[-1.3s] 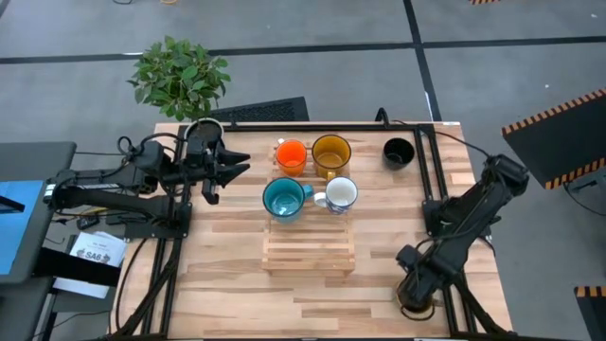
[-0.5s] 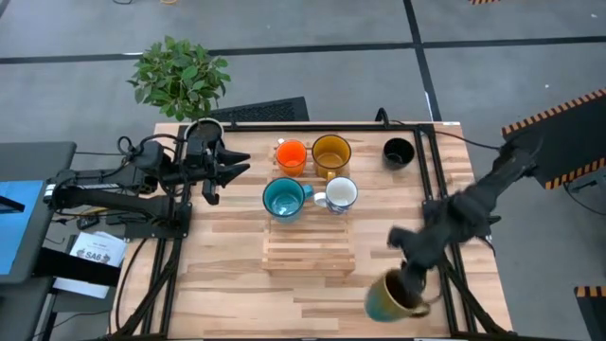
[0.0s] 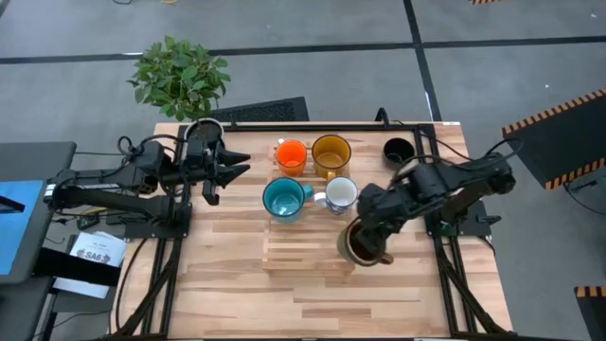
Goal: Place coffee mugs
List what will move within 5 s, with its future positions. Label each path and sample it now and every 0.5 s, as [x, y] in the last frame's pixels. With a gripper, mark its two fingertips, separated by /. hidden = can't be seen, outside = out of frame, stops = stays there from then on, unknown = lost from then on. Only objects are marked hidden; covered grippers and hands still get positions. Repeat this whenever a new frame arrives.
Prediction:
olive-brown ceramic mug: [360, 243] [348, 242] [337, 242] [326, 241] [326, 241] [327, 241] [328, 241] [328, 241] [327, 241] [324, 242] [316, 243]
robot's right gripper: [373, 234]/[375, 232] [361, 231]/[363, 229] [350, 237]/[356, 230] [336, 233]/[341, 227] [346, 221]/[349, 215] [368, 224]/[369, 219] [374, 237]/[374, 237] [375, 242]/[375, 242] [362, 239]/[362, 239] [353, 241]/[353, 241] [334, 249]/[334, 249]

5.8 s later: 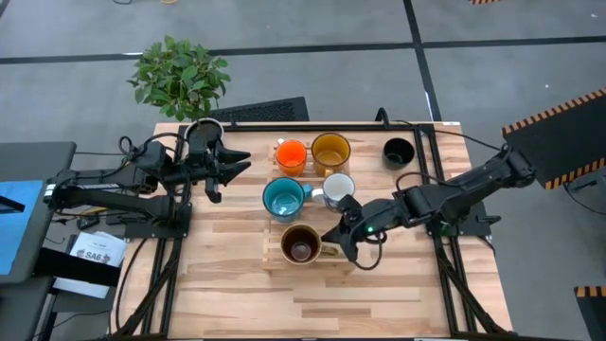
olive-brown ceramic mug: [302, 244] [302, 244] [301, 245] [298, 245] [297, 245] [293, 243] [289, 242] stops
robot's right gripper: [321, 238]/[321, 238] [350, 251]/[350, 251] [337, 256]/[337, 256] [327, 245]/[327, 245] [343, 250]/[343, 250] [335, 258]/[335, 258] [326, 247]/[326, 247] [328, 249]/[328, 249] [358, 199]/[358, 198] [385, 149]/[389, 148] [383, 160]/[393, 154]

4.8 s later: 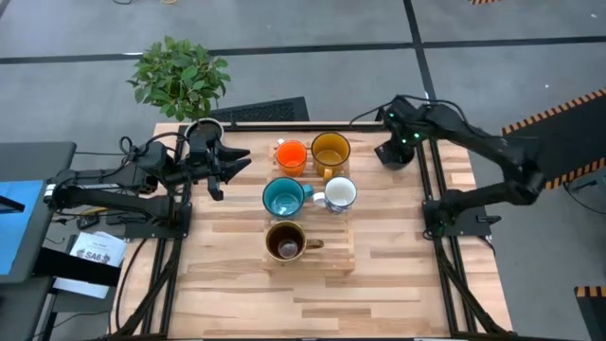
black mug: [398, 154] [398, 154] [400, 154] [394, 151] [384, 164] [368, 204] [351, 243] [346, 239] [339, 237] stops
robot's right gripper: [384, 154]/[393, 149] [384, 166]/[393, 160] [390, 170]/[395, 167] [397, 166]/[399, 165] [374, 186]/[374, 184] [367, 264]/[365, 261] [361, 267]/[360, 264] [355, 261]/[353, 258] [347, 255]/[345, 252] [343, 262]/[338, 249] [351, 243]/[346, 228]

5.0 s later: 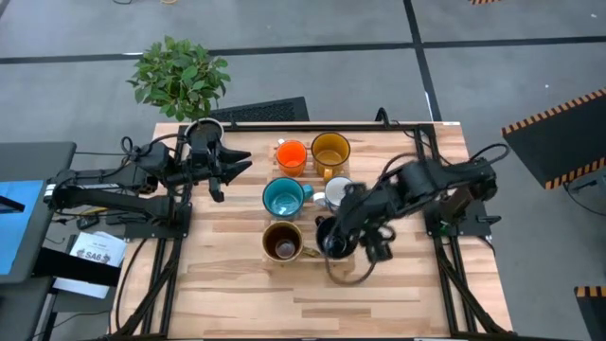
robot's left gripper: [251, 154]/[253, 161] [253, 162]/[253, 170] [253, 177]/[253, 177] [242, 187]/[242, 187] [228, 191]/[228, 191] [235, 200]/[235, 200] [240, 202]/[240, 202] stops
robot's right gripper: [351, 243]/[346, 228] [372, 199]/[373, 188] [364, 179]/[364, 179] [365, 179]/[365, 178] [364, 179]/[364, 178] [364, 180]/[364, 180] [380, 193]/[380, 193] [395, 201]/[395, 201] [397, 195]/[397, 195] [384, 200]/[384, 199] [378, 196]/[378, 196]

